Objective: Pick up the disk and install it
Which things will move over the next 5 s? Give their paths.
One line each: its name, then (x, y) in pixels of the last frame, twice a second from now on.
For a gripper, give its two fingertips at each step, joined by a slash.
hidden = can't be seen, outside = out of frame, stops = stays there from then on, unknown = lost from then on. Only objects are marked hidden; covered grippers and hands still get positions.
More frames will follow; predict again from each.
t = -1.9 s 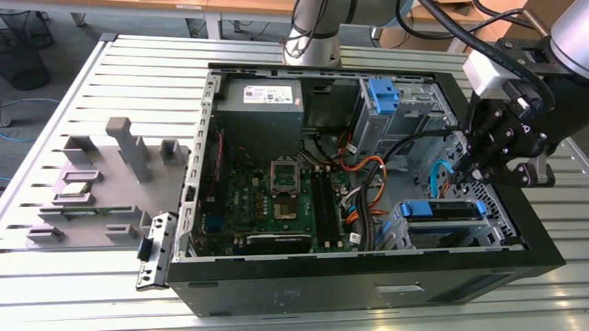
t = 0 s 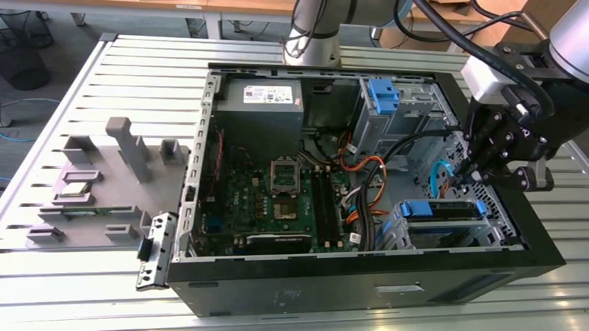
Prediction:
gripper: (464, 175)/(466, 179) (465, 177)/(467, 181) (465, 179)/(467, 184) (464, 182)/(465, 186) (464, 184)/(466, 189) (462, 187)/(465, 192) (461, 189)/(463, 194) (461, 191)/(463, 196) stops

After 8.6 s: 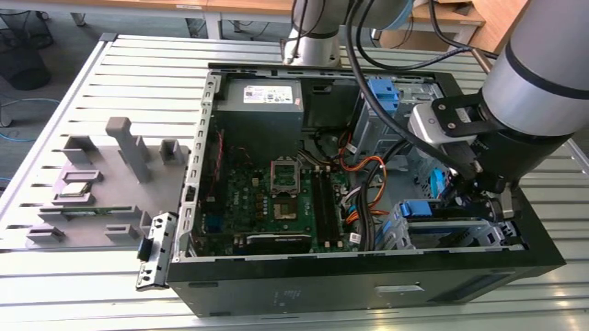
power cable with black connector: (444, 196) (444, 195) (444, 194) (446, 192) (451, 187) (453, 183) (453, 181) (450, 182) (446, 183) (445, 183) (449, 182)
gripper: (454, 198)/(456, 202) (454, 198)/(456, 203) (453, 195)/(457, 205) (455, 193)/(459, 203) (459, 187)/(464, 197) (465, 180)/(470, 190) (467, 179)/(472, 189) (459, 180)/(464, 190) (448, 181)/(452, 191) (445, 181)/(449, 191) (451, 181)/(456, 191)

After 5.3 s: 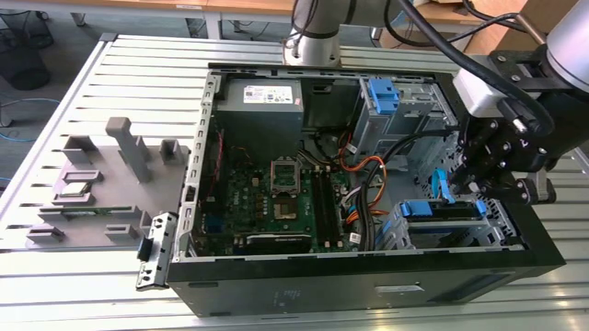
power cable with black connector: (453, 181) (459, 179) (462, 177) (461, 177) (461, 177) (463, 177) (465, 177) (467, 177) stops
gripper: (458, 180)/(463, 190) (471, 180)/(475, 190) (477, 180)/(482, 190) (478, 179)/(482, 189) (478, 179)/(482, 189) (478, 179)/(482, 189) (478, 179)/(483, 189) (483, 179)/(487, 189) (490, 178)/(494, 188) (498, 178)/(503, 188) (501, 177)/(506, 187)

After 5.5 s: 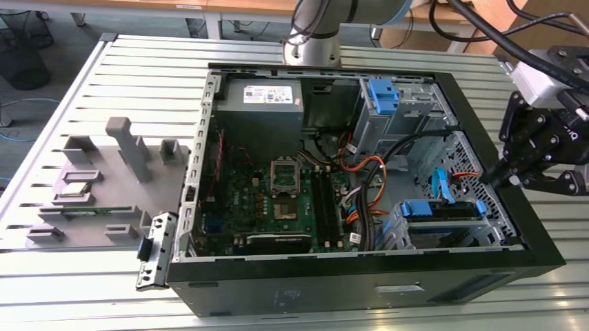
gripper: (500, 174)/(504, 184) (499, 171)/(504, 181) (499, 170)/(503, 180) (498, 168)/(503, 178) (496, 167)/(501, 176) (494, 165)/(499, 174) (493, 164)/(497, 173) stops

